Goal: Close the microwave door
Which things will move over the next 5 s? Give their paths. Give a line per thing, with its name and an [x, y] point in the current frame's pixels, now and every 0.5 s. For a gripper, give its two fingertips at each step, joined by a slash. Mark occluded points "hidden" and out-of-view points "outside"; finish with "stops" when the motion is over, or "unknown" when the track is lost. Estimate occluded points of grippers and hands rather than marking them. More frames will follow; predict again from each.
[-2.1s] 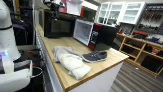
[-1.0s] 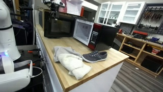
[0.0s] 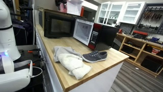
red and black microwave door: [60, 25] [60, 25] [60, 25] [60, 25] [60, 26] [60, 26] [61, 26] [63, 27] [65, 29] [70, 31] [73, 31]
gripper: [65, 9]/[60, 10] [63, 10]/[58, 10] [60, 12]/[55, 10] [58, 15]/[53, 13] [54, 17]/[51, 16] [53, 18]/[53, 18] [54, 18]/[54, 18] [57, 20]/[57, 20] [62, 22]/[62, 22] [65, 23]/[65, 23] [70, 23]/[70, 23]

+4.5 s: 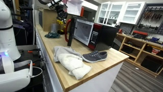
red and black microwave door: [70, 31] [73, 31] [76, 32] [76, 32] [76, 32] [77, 32] [78, 32] [80, 32] [81, 32] stops
gripper: [65, 23]/[65, 23] [70, 23]/[70, 23] [72, 22]/[72, 22] [73, 24]/[73, 24] [75, 26]/[75, 26] [78, 25]/[78, 25] [80, 25]/[80, 25] [83, 25]/[83, 25] [86, 24]/[86, 25] [78, 24]/[75, 26] [70, 20]/[63, 22]

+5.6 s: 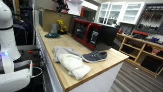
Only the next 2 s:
gripper: [68, 15]/[61, 16] [70, 17]/[65, 18] [73, 14]/[70, 15] [75, 9]/[72, 11] [75, 8]/[72, 9]

